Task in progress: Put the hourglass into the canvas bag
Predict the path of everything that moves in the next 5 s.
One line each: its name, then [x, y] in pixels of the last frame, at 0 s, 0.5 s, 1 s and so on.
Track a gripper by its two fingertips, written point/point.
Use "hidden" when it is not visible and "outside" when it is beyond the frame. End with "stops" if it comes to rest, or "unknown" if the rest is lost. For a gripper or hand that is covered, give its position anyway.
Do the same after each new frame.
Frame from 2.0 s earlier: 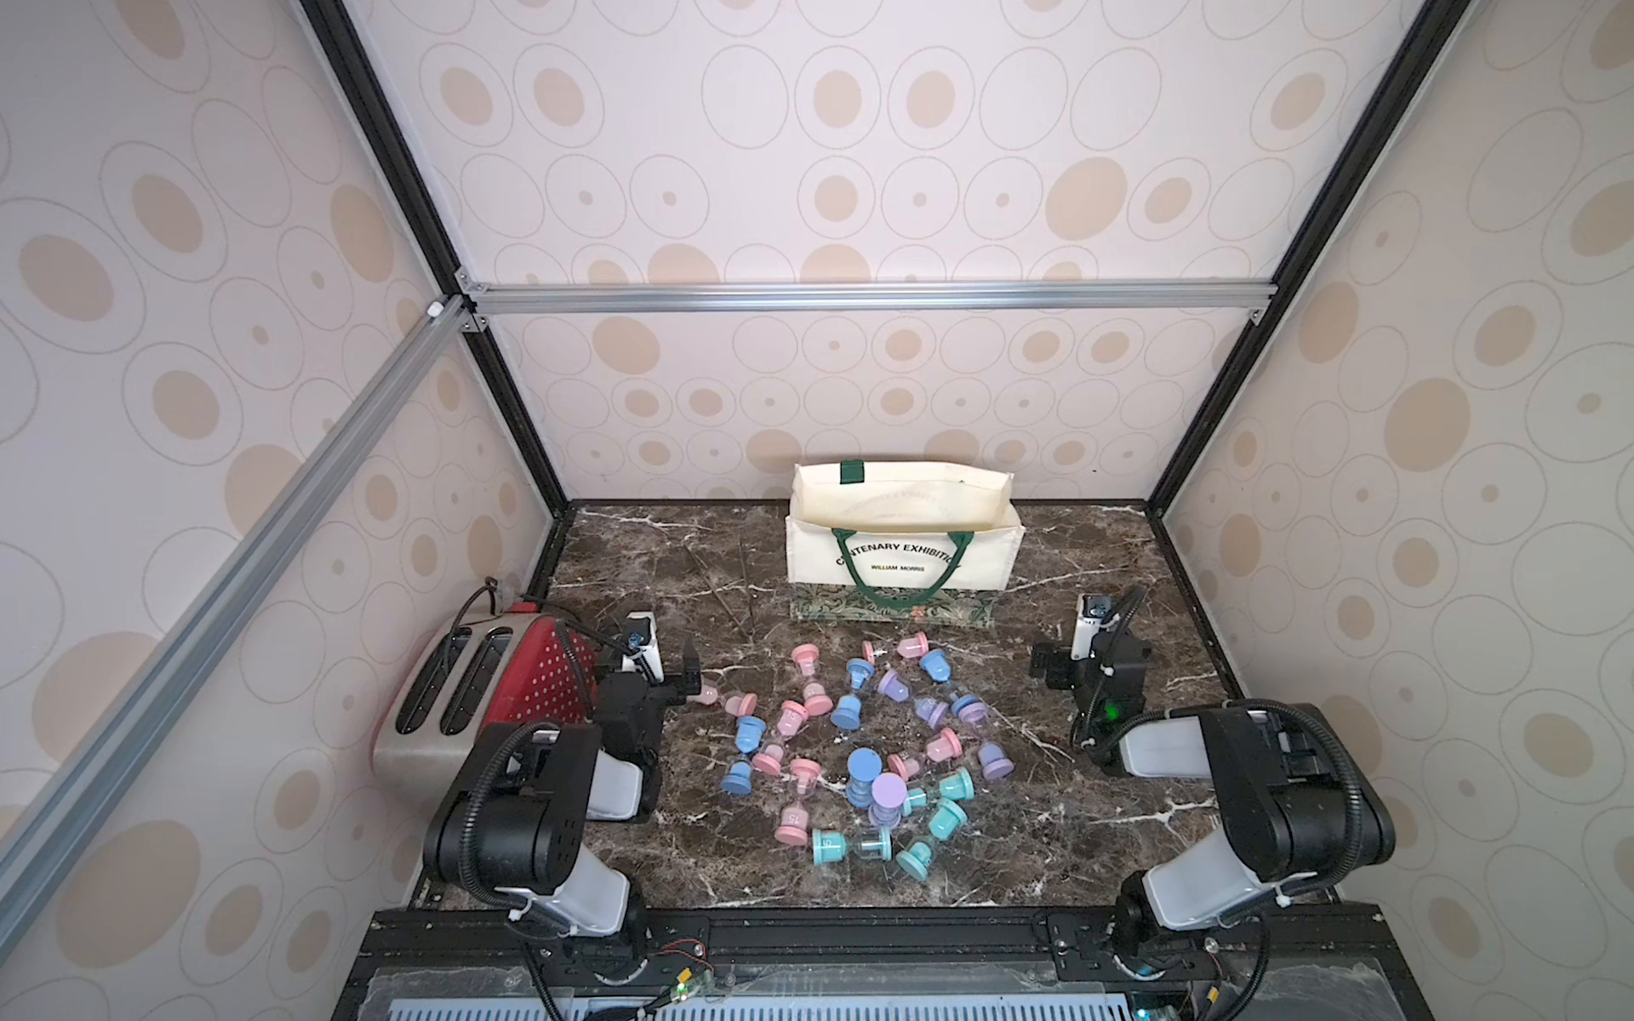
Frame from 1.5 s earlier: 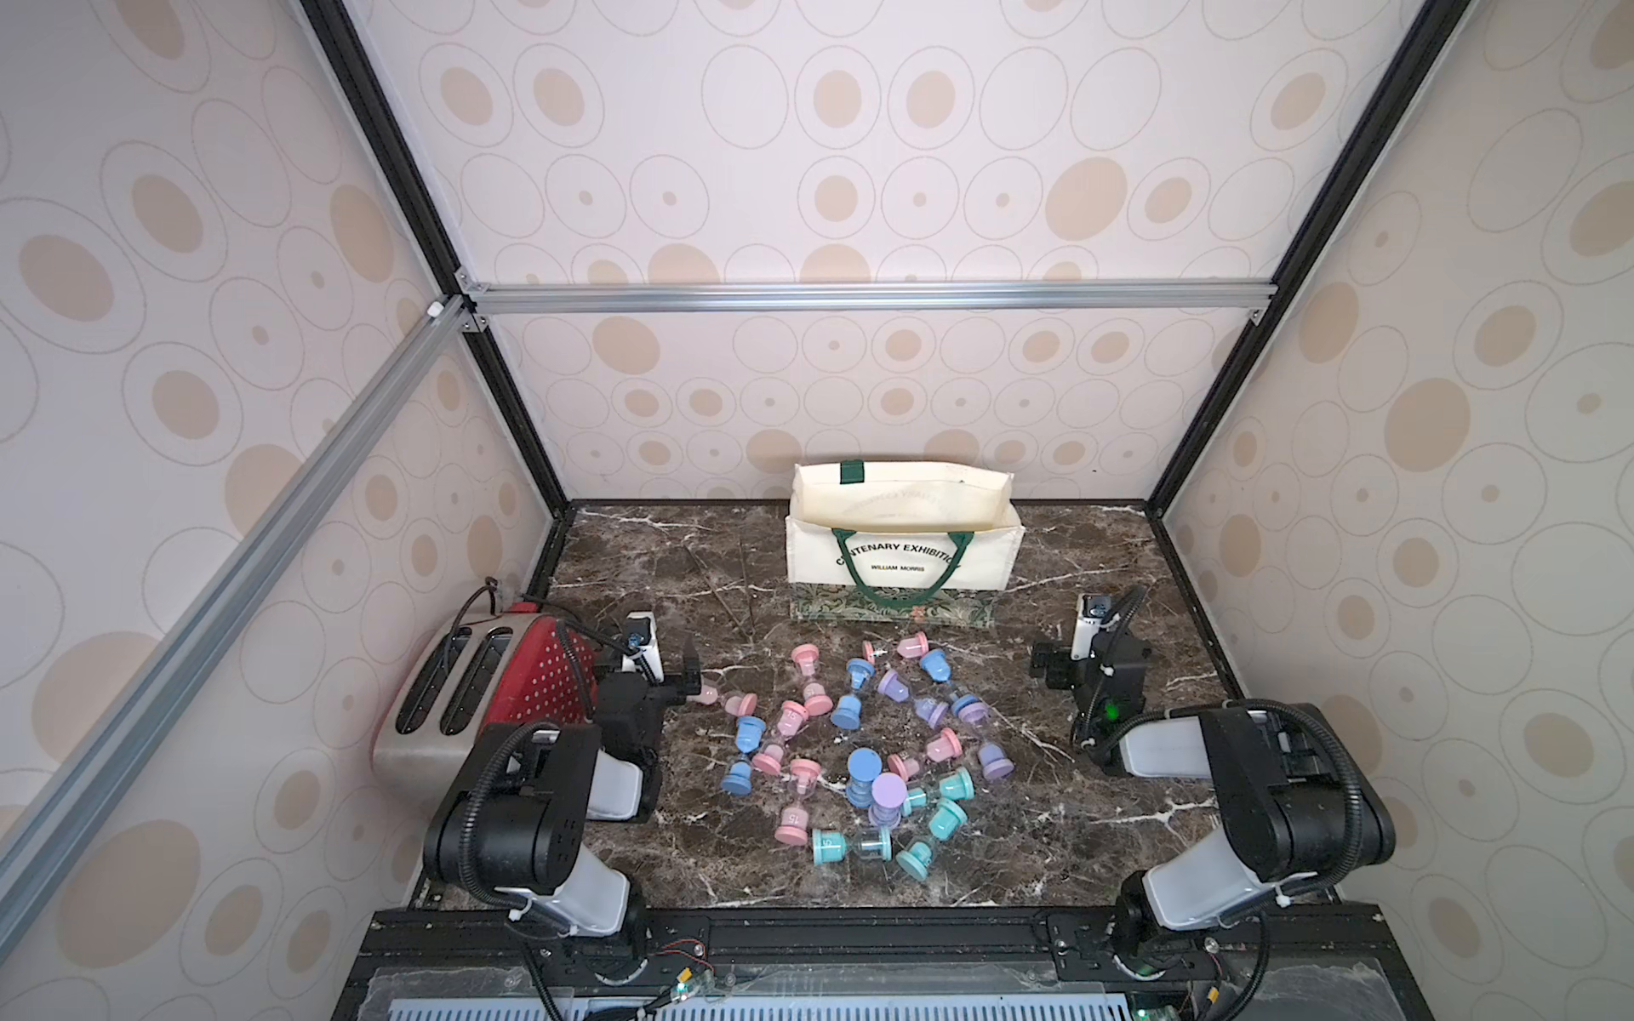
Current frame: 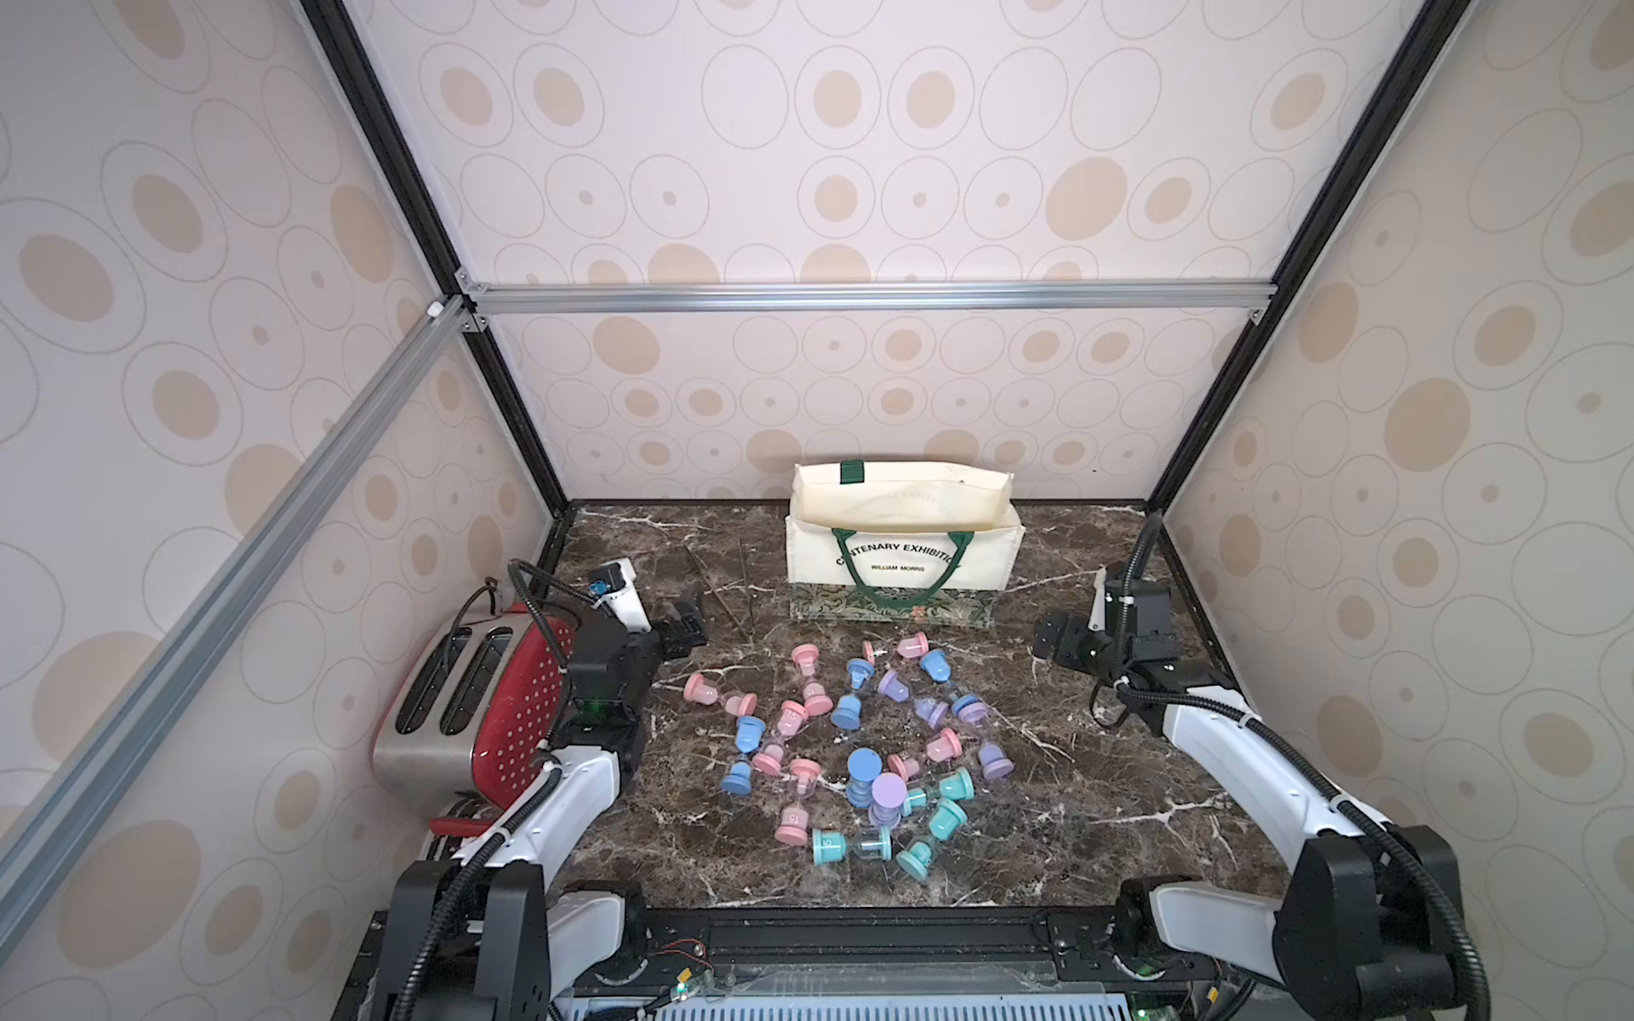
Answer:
purple hourglass: [888, 799] [888, 799] [888, 799] [888, 799] hidden hidden hidden [894, 743] [889, 679] [880, 573] [865, 521]
robot's left gripper: [640, 596]/[699, 586] [678, 616]/[736, 608] [728, 657]/[787, 658] [753, 672]/[810, 676] [749, 671]/[807, 675] [749, 677]/[807, 680] [746, 667]/[804, 671] [741, 636]/[803, 640] [743, 590]/[809, 592] [754, 540]/[824, 539] [762, 518]/[816, 513]
robot's right gripper: [1039, 625]/[1100, 644] [968, 673]/[1032, 670] [931, 773]/[991, 742] [895, 822]/[937, 785] [877, 817]/[908, 790] [873, 807]/[897, 785] [877, 805]/[901, 783] [887, 761]/[913, 740] [906, 657]/[936, 643] [879, 559]/[908, 554] [871, 492]/[897, 494]

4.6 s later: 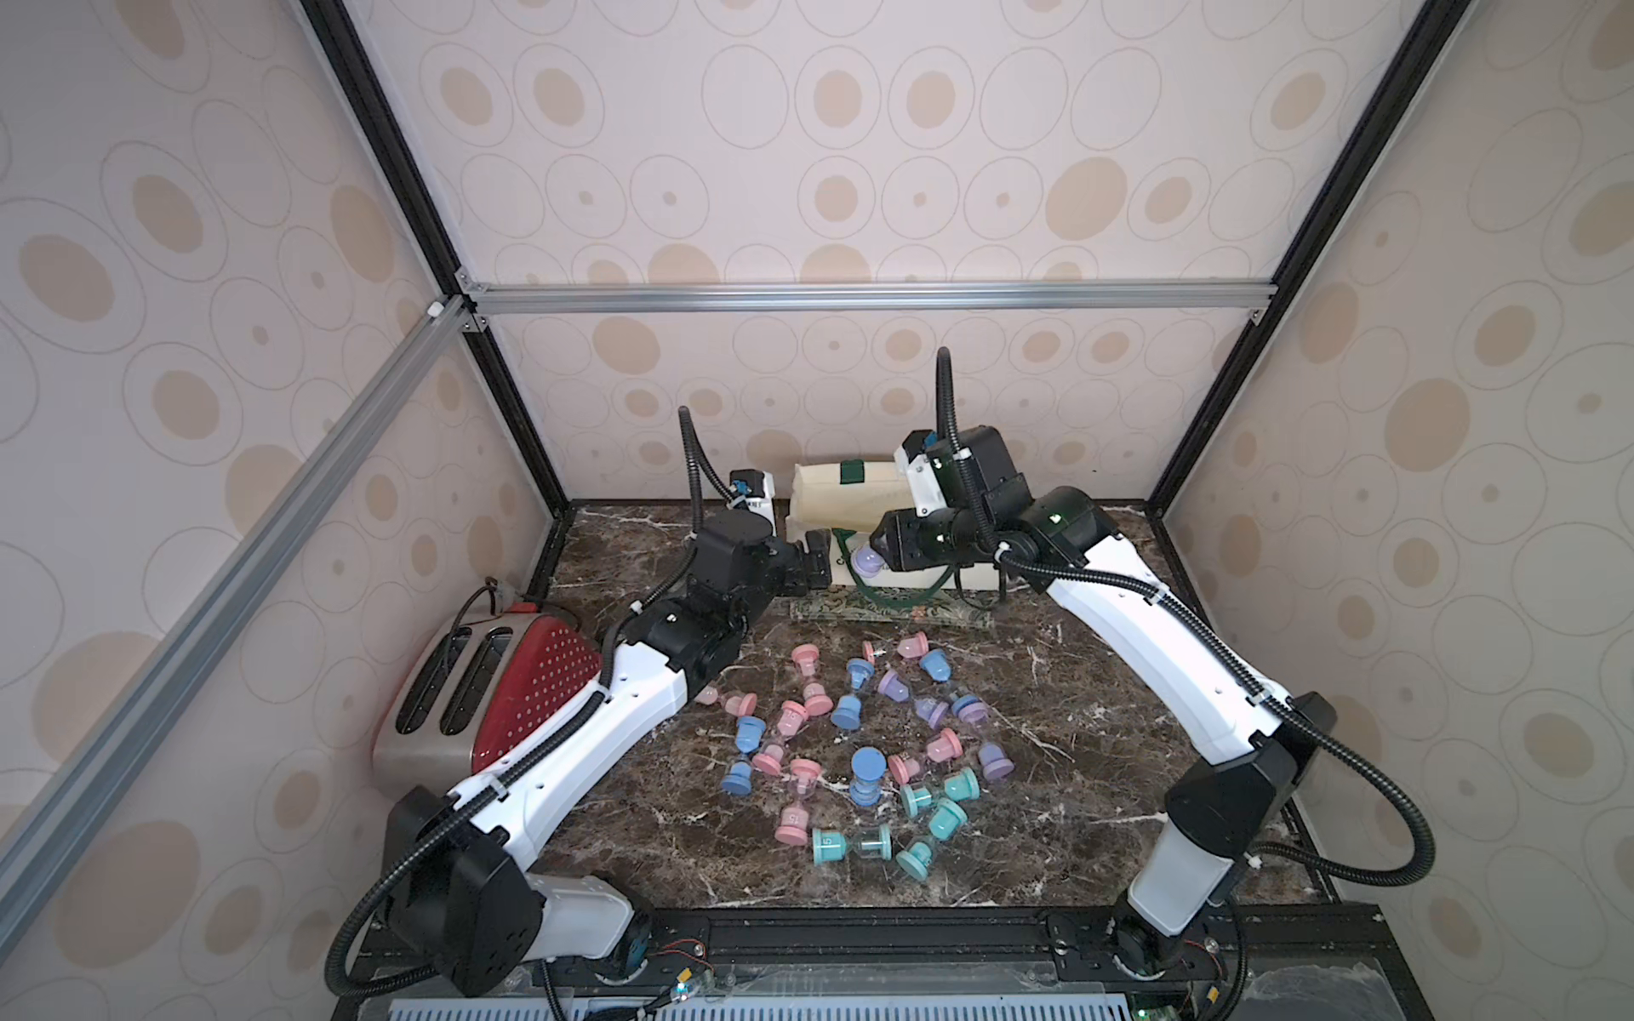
purple hourglass: [878, 551] [861, 513] [845, 510] hidden hidden hidden hidden hidden hidden hidden hidden
robot's left gripper: [757, 535]/[826, 533] [767, 517]/[817, 512] [790, 519]/[814, 516] [799, 528]/[805, 527] [796, 532]/[805, 530] [780, 537]/[816, 530] [762, 529]/[822, 519] [750, 589]/[810, 584] [748, 640]/[808, 640] [741, 663]/[801, 663] [736, 663]/[796, 662]
robot's right gripper: [875, 539]/[904, 536] [863, 490]/[889, 493] [835, 504]/[859, 508] [846, 540]/[869, 544] [860, 547]/[891, 553] [868, 524]/[915, 532] [875, 515]/[927, 517] [860, 644]/[917, 623] [869, 755]/[921, 726] [856, 789]/[903, 759] [853, 787]/[891, 763]

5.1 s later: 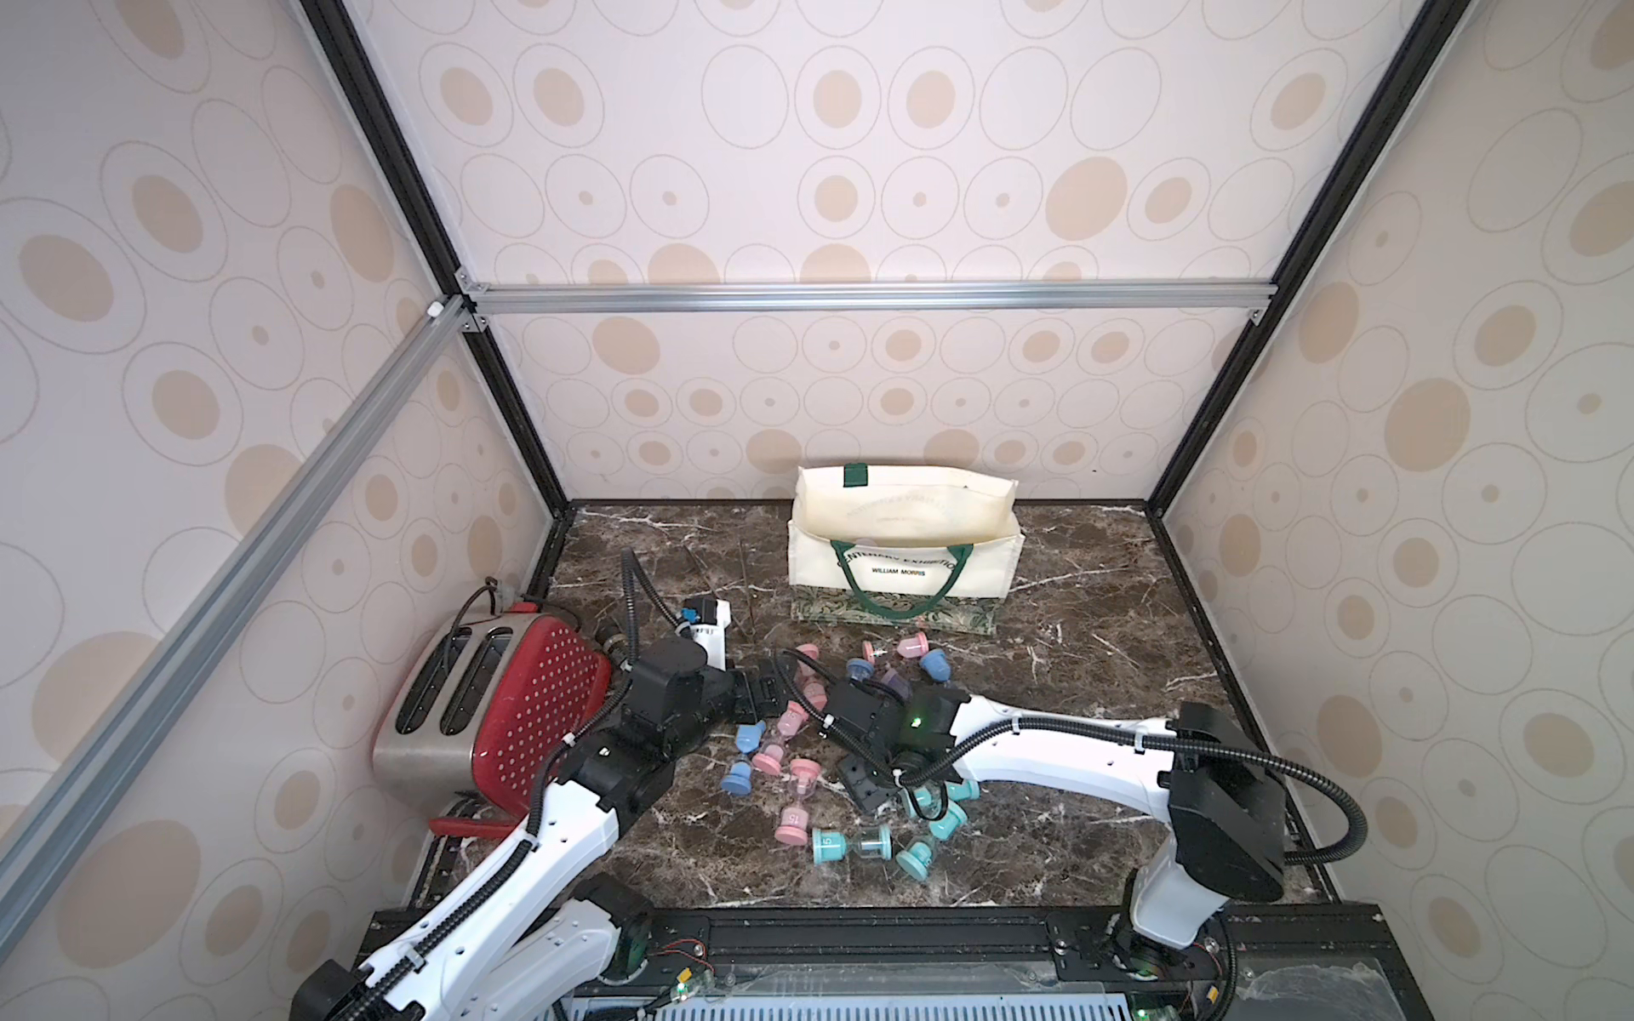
blue hourglass: hidden hidden hidden hidden [878, 707] [894, 610] [895, 550] [891, 521] hidden hidden hidden
robot's left gripper: [736, 664]/[795, 663] [736, 664]/[795, 663] [736, 664]/[795, 663] [733, 658]/[793, 657] [734, 622]/[797, 622] [744, 592]/[807, 591] [763, 564]/[826, 561] [783, 552]/[843, 544] stops
robot's right gripper: [852, 784]/[888, 761] [854, 778]/[878, 762] [855, 777]/[877, 763] [859, 760]/[882, 747] [873, 705]/[897, 695] [890, 604]/[914, 598] [900, 527]/[922, 527] [884, 517]/[905, 518] [873, 534]/[893, 534] [877, 548]/[897, 549] [887, 557]/[913, 558]

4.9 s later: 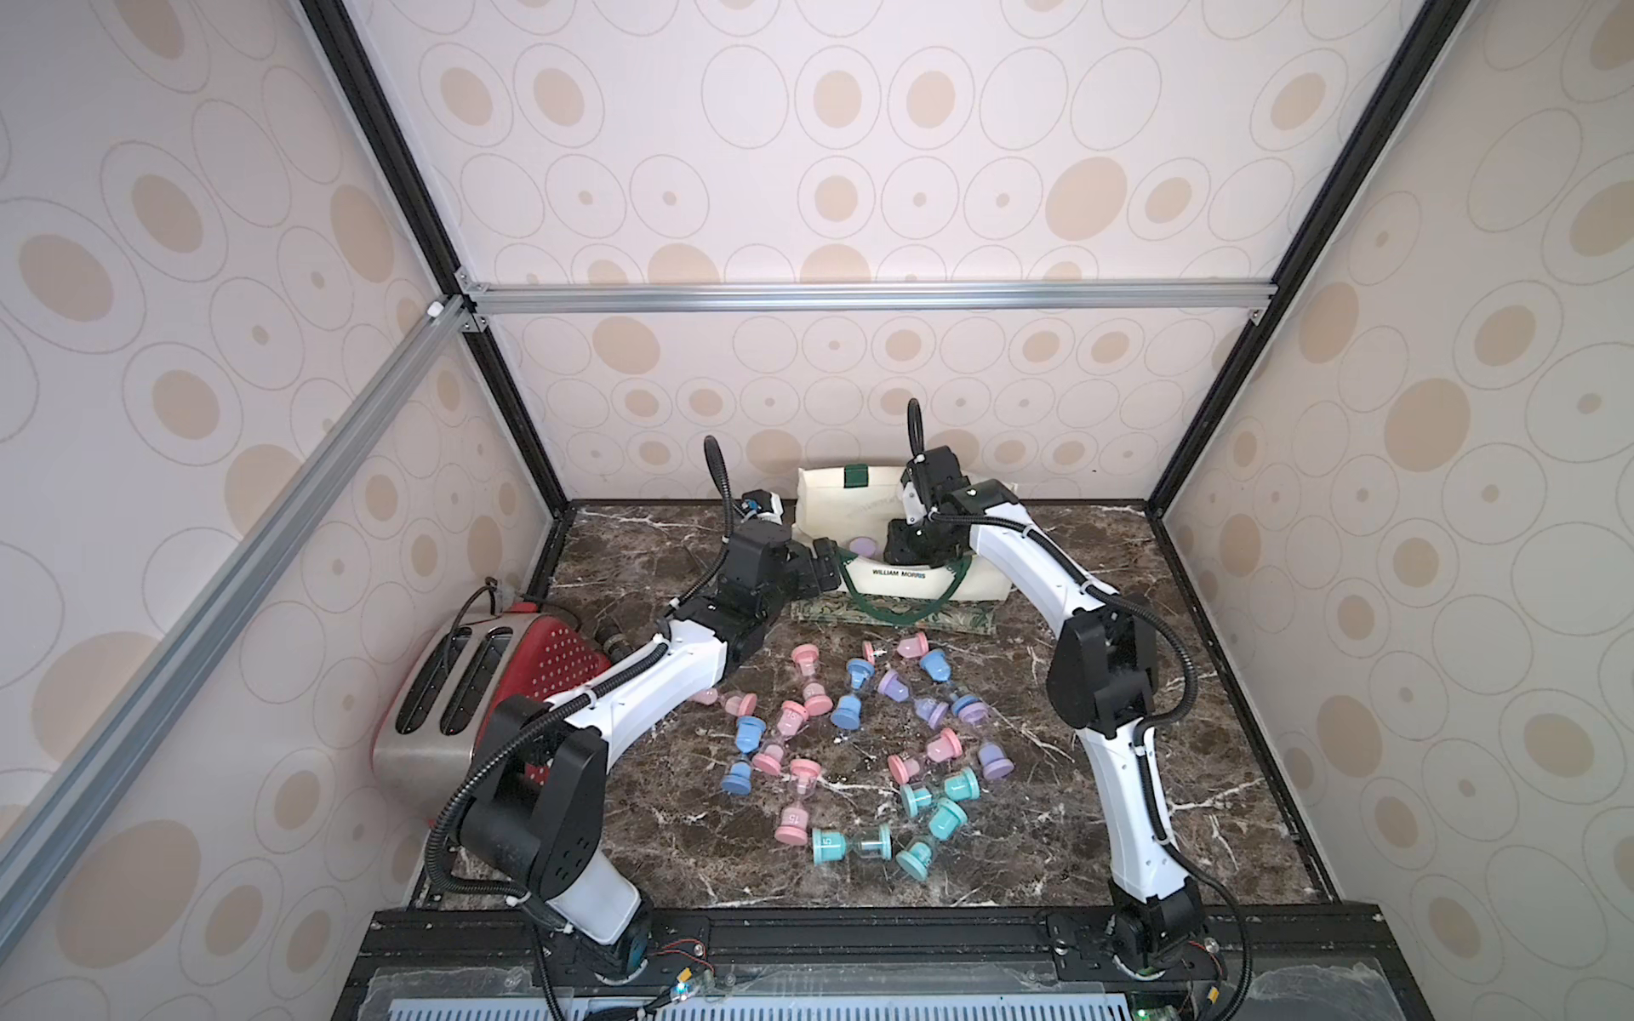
robot's left gripper: [777, 557]/[836, 546] [777, 558]/[836, 546] [774, 551]/[834, 539] [770, 553]/[830, 544] [770, 603]/[831, 600] [782, 642]/[842, 641] [795, 658]/[855, 654] stops
robot's right gripper: [886, 558]/[908, 559] [890, 553]/[934, 553] [893, 513]/[944, 514] [888, 550]/[943, 544] [899, 639]/[954, 625] [924, 722]/[966, 708] [916, 731]/[953, 717] [911, 718]/[949, 703] [901, 726]/[939, 708] [901, 731]/[932, 715] [905, 730]/[928, 718]

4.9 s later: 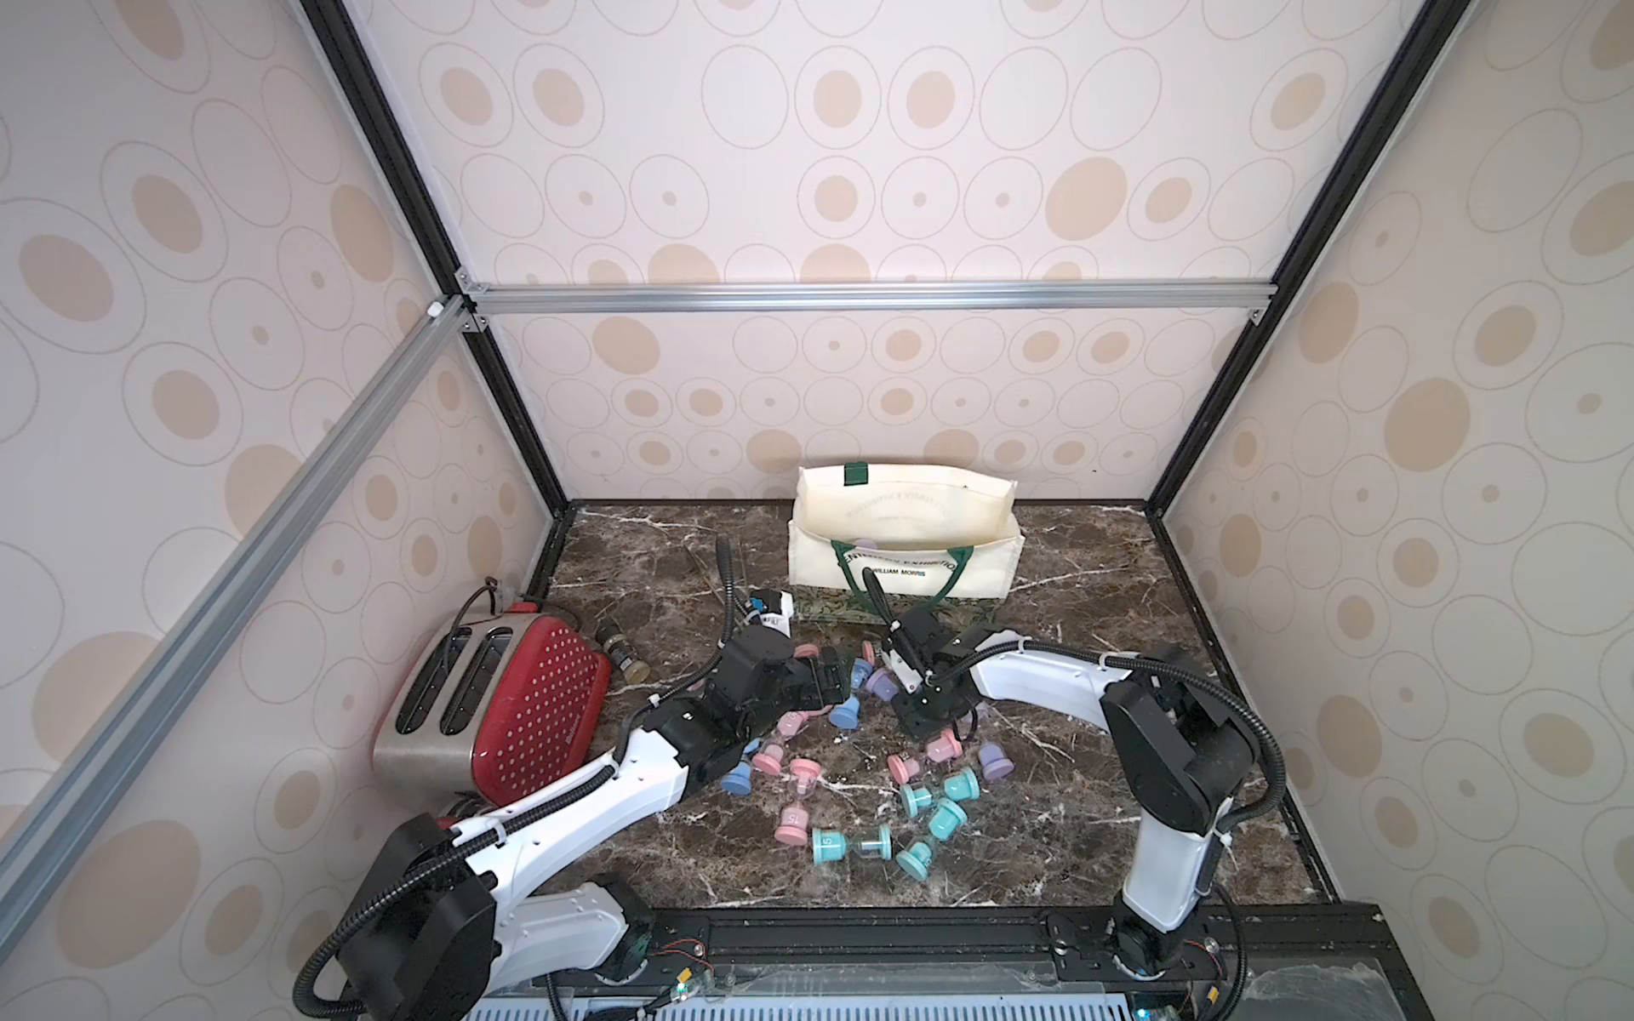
purple hourglass: [899, 699] [901, 697] [909, 686] [911, 644] [917, 570] [907, 519] [897, 508] [893, 527] [891, 541] stops
robot's left gripper: [793, 660]/[853, 655] [792, 660]/[852, 655] [785, 645]/[847, 641] [781, 600]/[848, 599] [784, 552]/[854, 552] [788, 549]/[853, 546] [803, 550]/[864, 545] stops
robot's right gripper: [904, 731]/[929, 718] [906, 731]/[926, 720] [915, 720]/[936, 710] [917, 679]/[940, 670] [926, 604]/[950, 596] [907, 549]/[930, 542] [901, 538]/[922, 529] [897, 559]/[917, 549] [894, 572]/[913, 562] [890, 574]/[920, 559] [890, 548]/[939, 528]

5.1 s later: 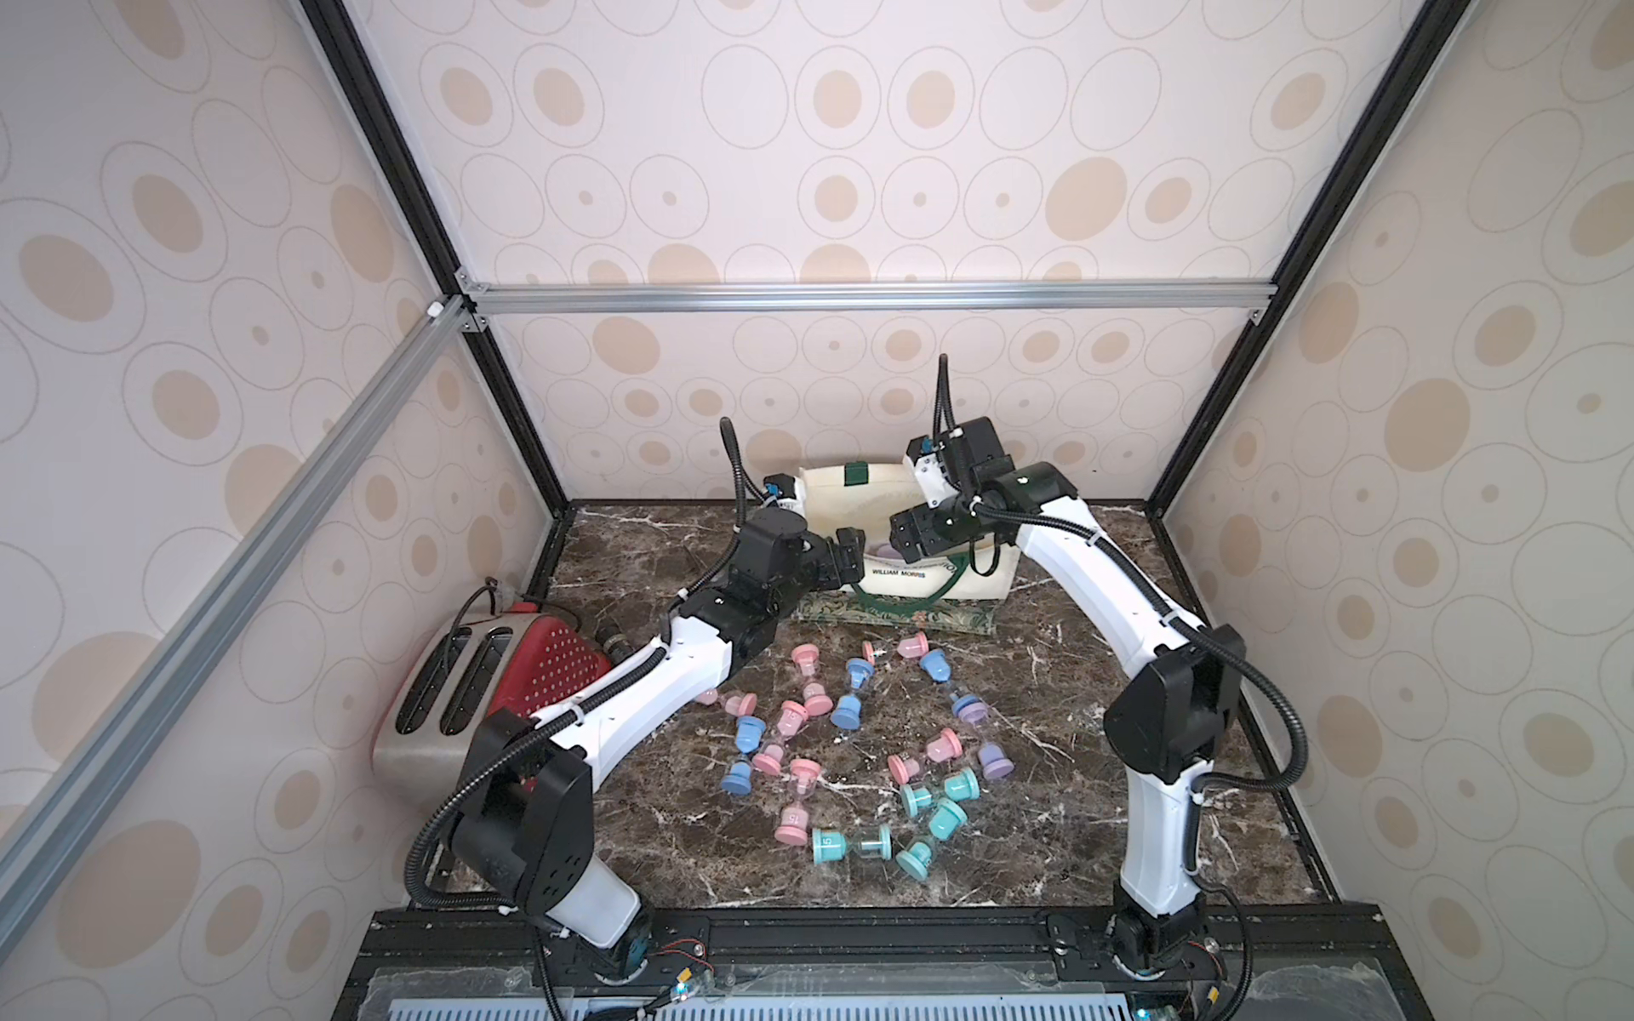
purple hourglass: [985, 738] [985, 738] [985, 738] [985, 738] [985, 738] [984, 739] [983, 740] [992, 731] [991, 673] [971, 596] [952, 539]
robot's left gripper: [800, 542]/[861, 534] [801, 569]/[864, 565] [829, 644]/[890, 651] [844, 659]/[904, 666] [843, 661]/[904, 667] [842, 663]/[904, 669] [842, 663]/[903, 669] [836, 658]/[898, 663] [835, 628]/[901, 636] [837, 589]/[905, 599] [841, 568]/[906, 575]
robot's right gripper: [893, 542]/[945, 524] [928, 586]/[988, 576] [964, 707]/[1025, 700] [969, 732]/[1011, 728] [961, 735]/[996, 730] [958, 733]/[991, 728] [963, 731]/[987, 727] [972, 723]/[996, 719] [967, 655]/[992, 651] [939, 565]/[964, 562] [927, 504]/[951, 503]

